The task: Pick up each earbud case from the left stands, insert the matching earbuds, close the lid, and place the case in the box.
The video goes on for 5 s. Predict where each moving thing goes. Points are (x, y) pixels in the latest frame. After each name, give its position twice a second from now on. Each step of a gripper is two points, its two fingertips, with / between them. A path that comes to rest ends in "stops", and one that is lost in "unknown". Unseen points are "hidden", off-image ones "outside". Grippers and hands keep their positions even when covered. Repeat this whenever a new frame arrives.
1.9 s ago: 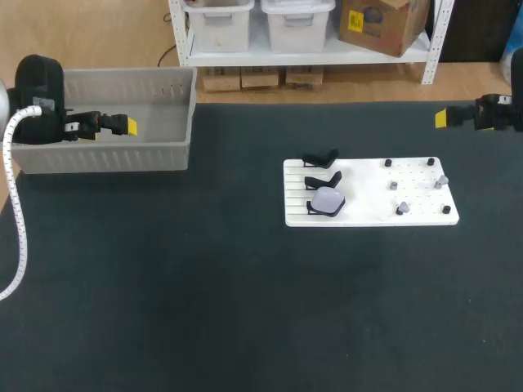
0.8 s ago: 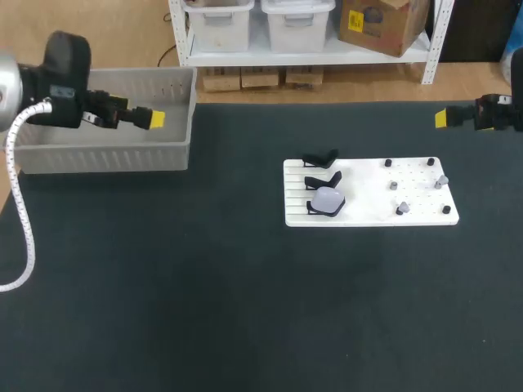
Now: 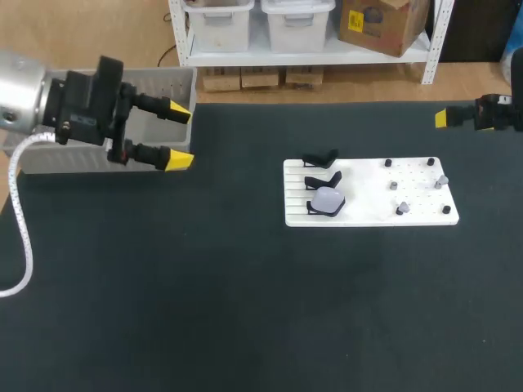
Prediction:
robot's left gripper: (189, 120)/(190, 159) (193, 123)/(189, 160) (227, 144)/(224, 181) (262, 154)/(258, 191) (281, 177)/(281, 209) (286, 183)/(286, 214) (297, 181)/(298, 214) (306, 190)/(306, 209) (313, 193)/(313, 212) (315, 192)/(315, 209) (319, 192)/(320, 210)

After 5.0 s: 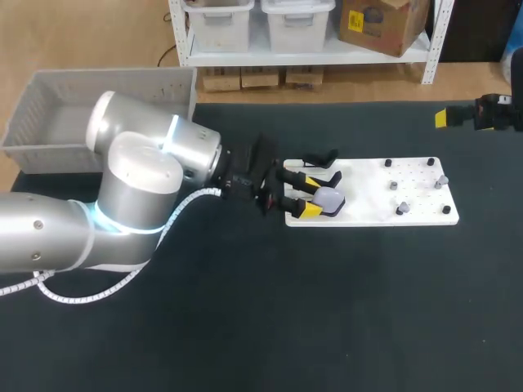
lavender earbud case: (328, 200) (328, 200) (328, 196) (323, 169) (328, 159) (333, 164) stops
robot's left gripper: (319, 192)/(320, 210) (324, 192)/(324, 210) (325, 196)/(324, 205) (322, 170)/(321, 180) (331, 159)/(330, 170) (333, 165)/(332, 176) stops
robot's right gripper: (439, 123)/(475, 125) (439, 123)/(475, 125) (439, 123)/(475, 125) (439, 123)/(475, 125) (439, 123)/(475, 125) (439, 123)/(475, 125) (438, 123)/(475, 125) (432, 150)/(467, 144) (398, 165)/(433, 153) (370, 181)/(404, 168) (342, 185)/(377, 174)

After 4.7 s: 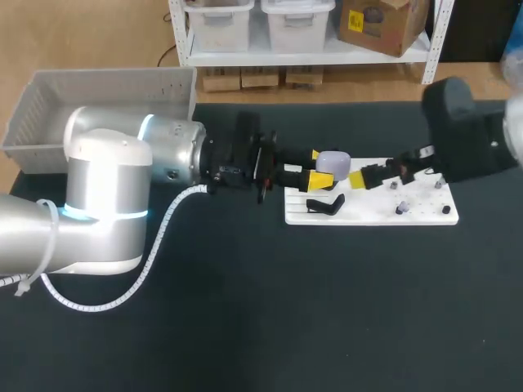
robot's right gripper: (355, 182)/(390, 168) (339, 184)/(373, 174) (337, 175)/(370, 168) (345, 155)/(378, 147) (393, 158)/(429, 146) (425, 179)/(466, 159) (427, 182)/(469, 161) (427, 181)/(472, 161) (428, 190)/(472, 169) (424, 189)/(461, 170) (436, 184)/(456, 175)

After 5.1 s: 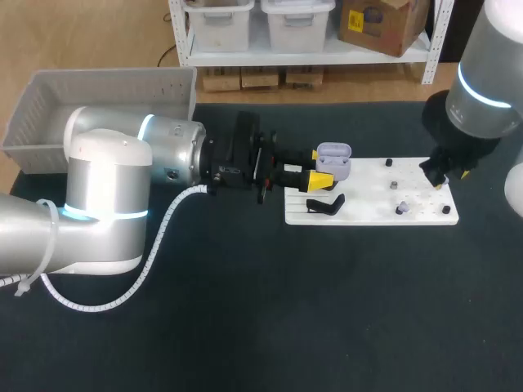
lavender earbud case: (333, 163) (333, 163) (333, 163) (333, 163) (333, 163) (333, 163) (333, 163) (333, 163) (336, 165) (339, 167) (342, 170)
lavender earbud: (443, 180) (443, 180) (443, 180) (443, 180) (443, 180) (444, 180) (438, 175) (431, 171) (422, 162) (414, 154) (408, 155)
robot's left gripper: (333, 166)/(332, 177) (333, 166)/(332, 177) (333, 166)/(332, 177) (333, 166)/(332, 177) (333, 166)/(332, 177) (333, 166)/(332, 177) (333, 166)/(332, 177) (333, 166)/(332, 177) (333, 166)/(332, 177) (341, 171)/(340, 182) (342, 174)/(341, 186)
robot's right gripper: (437, 185)/(457, 176) (438, 187)/(457, 177) (437, 186)/(453, 178) (439, 185)/(449, 180) (440, 180)/(447, 176) (439, 183)/(448, 179) (436, 177)/(446, 174) (426, 173)/(436, 171) (411, 161)/(423, 162) (410, 157)/(422, 157) (409, 157)/(422, 158)

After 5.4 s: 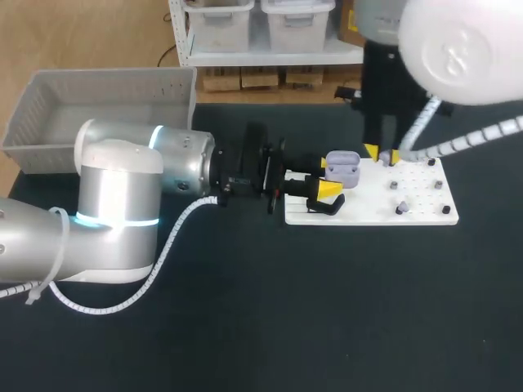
lavender earbud: (385, 158) (371, 156) (357, 154) (342, 152) (342, 158) (344, 160) (346, 161) (349, 164) (349, 169) stops
robot's right gripper: (382, 160)/(394, 162) (358, 152)/(369, 154) (358, 150)/(369, 152) (343, 153)/(353, 157) (343, 160)/(353, 164) (344, 162)/(354, 166) (346, 162)/(355, 166) (349, 165)/(359, 169) (337, 164)/(362, 173) (365, 186)/(389, 193) (393, 200)/(416, 209)

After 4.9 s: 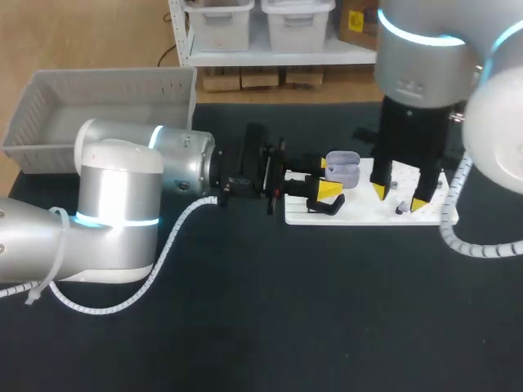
robot's right gripper: (388, 198)/(414, 208) (404, 208)/(422, 217) (391, 198)/(443, 225) (398, 190)/(451, 217) (395, 197)/(448, 216) (396, 203)/(430, 215) (396, 206)/(415, 212) (397, 208)/(413, 214) (399, 208)/(413, 214) (399, 210)/(410, 214) (400, 208)/(410, 211)

